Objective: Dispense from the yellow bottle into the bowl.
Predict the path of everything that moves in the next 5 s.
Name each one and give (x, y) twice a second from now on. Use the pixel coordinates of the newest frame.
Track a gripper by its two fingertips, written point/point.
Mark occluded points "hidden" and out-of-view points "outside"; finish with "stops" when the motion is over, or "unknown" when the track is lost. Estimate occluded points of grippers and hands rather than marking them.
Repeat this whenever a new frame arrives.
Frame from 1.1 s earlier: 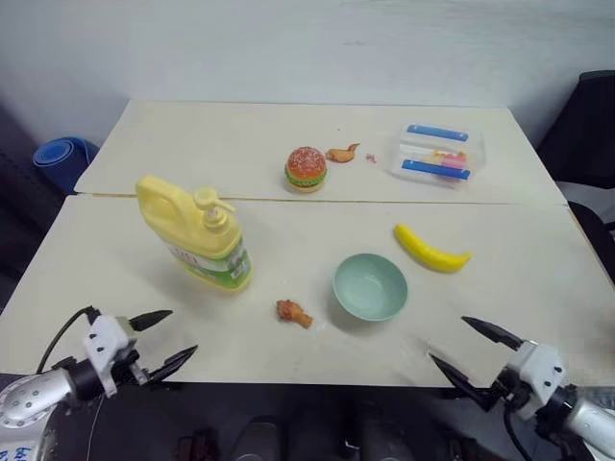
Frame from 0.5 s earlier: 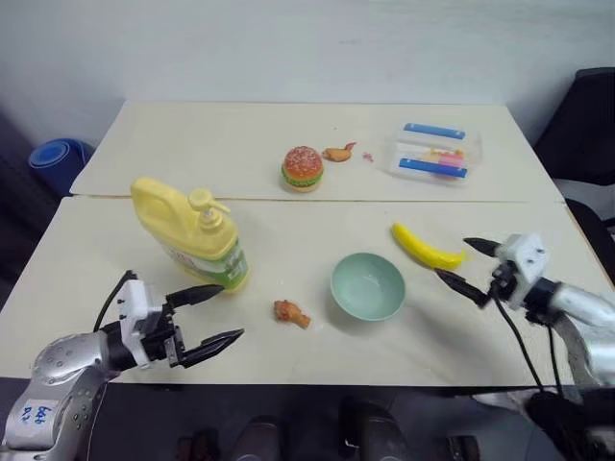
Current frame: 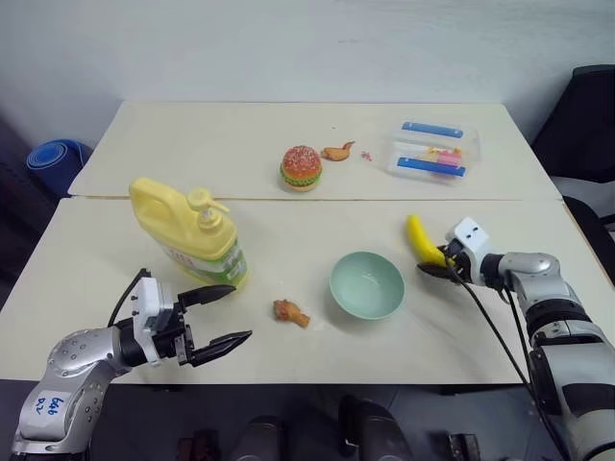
yellow banana: (429, 247) (467, 261) (504, 279) (504, 279) (504, 279) (507, 283) (517, 291) (512, 276) (519, 276) (526, 276) (529, 276)
fried chicken drumstick: (290, 313) (290, 313) (290, 313) (288, 313) (287, 314) (306, 306) (439, 260) (492, 296) hidden hidden hidden
green bowl: (366, 286) (366, 286) (366, 286) (366, 286) (366, 286) (366, 286) (366, 286) (364, 283) (356, 264) (347, 246) (318, 231)
left gripper: (236, 288)/(253, 331) (232, 295)/(246, 340) (222, 313)/(233, 360) (213, 315)/(226, 359) (204, 316)/(219, 357) (206, 311)/(223, 352) (238, 293)/(251, 339) (240, 289)/(253, 334) (214, 276)/(233, 318) (189, 264)/(212, 302) (162, 209)/(179, 233)
right gripper: (434, 248)/(416, 265) (473, 259)/(452, 275) (502, 261)/(476, 289) (416, 278)/(398, 303) (330, 294)/(320, 317) (306, 296)/(298, 315) (438, 245)/(421, 264) (466, 261)/(443, 290) (415, 262)/(398, 285) (364, 263)/(353, 280) (322, 258)/(316, 272)

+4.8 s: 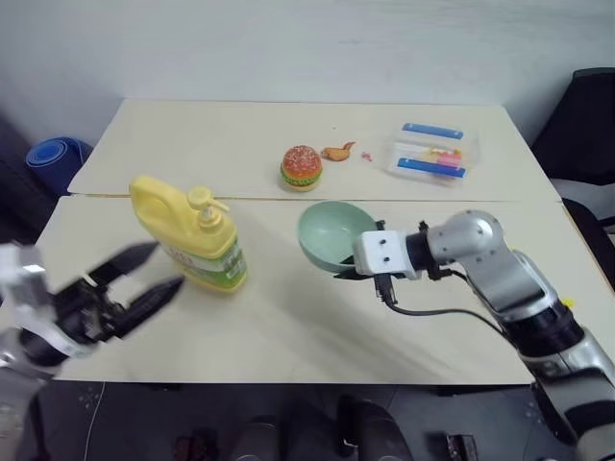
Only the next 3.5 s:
green bowl: (338, 237) (287, 223) (269, 221) (256, 226) (251, 228) (259, 231) (317, 243) (375, 255)
yellow bottle pump head: (201, 201) (201, 201) (201, 201) (193, 204) (193, 211) (192, 214) (196, 207) (200, 201)
left gripper: (160, 242)/(184, 278) (166, 159)/(170, 165) (201, 172)/(204, 177) (203, 173)/(207, 177) (202, 181)/(206, 185) (198, 196)/(203, 202) (185, 249)/(194, 262) (171, 303)/(184, 322)
right gripper: (340, 262)/(332, 277) (296, 252)/(292, 266) (283, 250)/(280, 266) (271, 255)/(269, 272) (267, 255)/(265, 274) (274, 257)/(271, 277) (320, 262)/(318, 290) (366, 268)/(365, 303)

